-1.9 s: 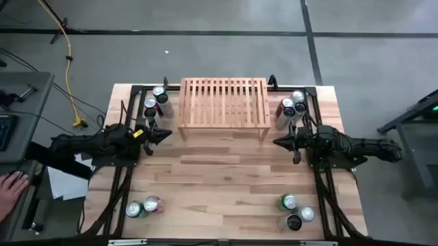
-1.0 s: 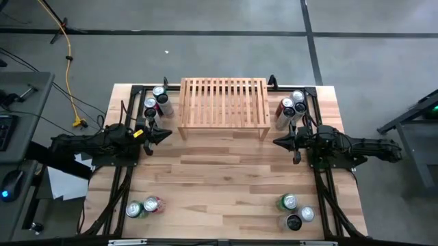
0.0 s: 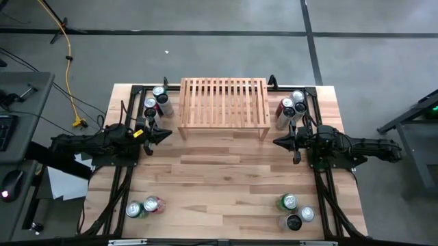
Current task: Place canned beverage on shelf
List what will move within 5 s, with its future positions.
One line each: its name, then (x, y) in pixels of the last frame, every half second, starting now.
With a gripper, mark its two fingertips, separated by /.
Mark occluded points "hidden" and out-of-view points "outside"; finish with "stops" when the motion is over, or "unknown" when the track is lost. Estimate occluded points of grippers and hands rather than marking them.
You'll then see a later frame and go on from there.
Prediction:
robot's left gripper: (172, 133)/(172, 133) (172, 133)/(172, 133) (172, 133)/(172, 133) (172, 133)/(172, 133) (166, 123)/(165, 123) (162, 89)/(165, 92) (164, 86)/(171, 92) (163, 87)/(169, 94) (163, 84)/(169, 91) (161, 85)/(168, 92) (144, 101)/(156, 105)
robot's right gripper: (273, 141)/(273, 141) (273, 141)/(273, 141) (273, 141)/(273, 141) (273, 141)/(273, 141) (273, 141)/(273, 141) (273, 141)/(273, 141) (273, 141)/(273, 141) (297, 113)/(297, 113) (302, 91)/(302, 91) (284, 78)/(284, 78) (277, 85)/(287, 82)

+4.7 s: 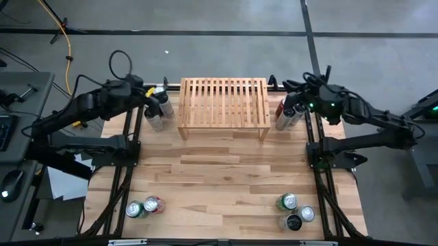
tall silver can with black lid: (153, 119) (153, 119) (153, 119) (153, 119) (153, 119) (154, 119) (155, 119) (158, 112) (167, 93) (181, 73) (183, 73)
robot's left gripper: (155, 87)/(164, 92) (140, 104)/(154, 108) (138, 106)/(153, 110) (139, 108)/(154, 109) (141, 106)/(156, 108) (144, 113)/(158, 114) (146, 115)/(159, 116) (144, 112)/(154, 113) (157, 83)/(166, 87) (179, 65)/(188, 72) (179, 65)/(187, 71)
robot's right gripper: (283, 82)/(286, 81) (275, 86)/(286, 82) stops

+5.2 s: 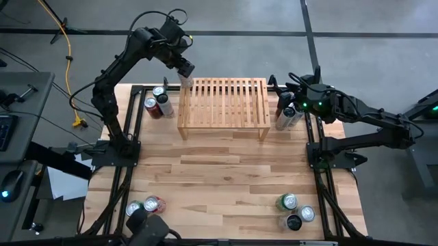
robot's left gripper: (179, 65)/(187, 71) (177, 64)/(189, 72) (176, 52)/(189, 61) (168, 51)/(178, 63) (172, 81)/(175, 94) (167, 85)/(169, 98) (169, 86)/(171, 98) stops
robot's right gripper: (275, 86)/(285, 83) (275, 86)/(285, 83) (275, 86)/(285, 83) (275, 86)/(285, 83) (274, 88)/(283, 84) (270, 93)/(280, 87) (282, 99)/(293, 101) (283, 108)/(295, 109) (285, 108)/(298, 110) (283, 108)/(295, 111) (282, 111)/(295, 113)

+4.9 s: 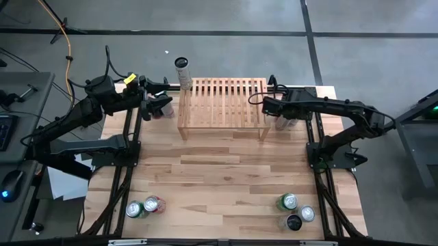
tall silver can with black lid: (285, 119) (285, 119) (284, 119) (284, 120) (283, 117) (271, 106) (244, 91) (221, 100) (214, 106) (213, 106) (207, 102)
robot's left gripper: (170, 86)/(172, 98) (170, 86)/(172, 98) (170, 86)/(172, 98) (170, 86)/(172, 98) (170, 86)/(172, 98) (170, 86)/(172, 98) (171, 86)/(174, 97) (194, 94)/(197, 107) (211, 105)/(211, 117) (214, 111)/(213, 120) (207, 106)/(207, 114)
robot's right gripper: (283, 110)/(295, 112) (282, 112)/(295, 114) (282, 114)/(294, 116) (281, 114)/(293, 116) (280, 114)/(291, 115) (281, 94)/(294, 93) (255, 79)/(265, 74) (222, 97)/(229, 90) (217, 102)/(223, 93) (217, 103)/(222, 94) (218, 100)/(226, 89)

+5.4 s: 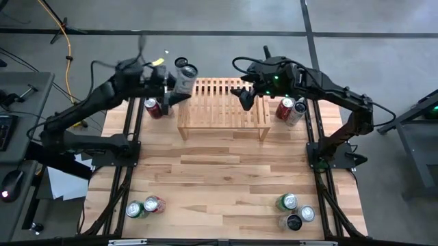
robot's left gripper: (189, 85)/(190, 95) (184, 89)/(188, 97) (186, 87)/(190, 94) (185, 87)/(191, 93) (186, 86)/(192, 92) (184, 83)/(192, 91) (183, 80)/(192, 88) (179, 77)/(187, 85) (174, 74)/(182, 83) (164, 63)/(171, 73) (150, 68)/(155, 78)

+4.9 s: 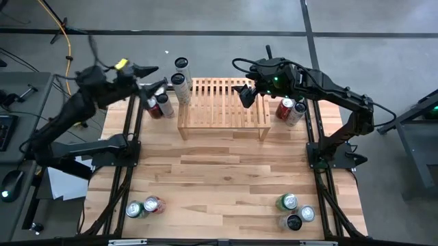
robot's left gripper: (158, 68)/(164, 80) (135, 82)/(136, 83) (140, 90)/(140, 90) (166, 110)/(166, 110) (178, 108)/(178, 108) (183, 102)/(183, 102) (184, 99)/(184, 99) (185, 96)/(185, 96) (185, 96)/(185, 96) (174, 94)/(174, 94) (176, 92)/(176, 92)
robot's right gripper: (235, 86)/(246, 76) (237, 80)/(249, 73) (238, 74)/(251, 70) (235, 83)/(247, 76) (248, 97)/(257, 85) (250, 93)/(258, 81) (248, 92)/(257, 80) stops

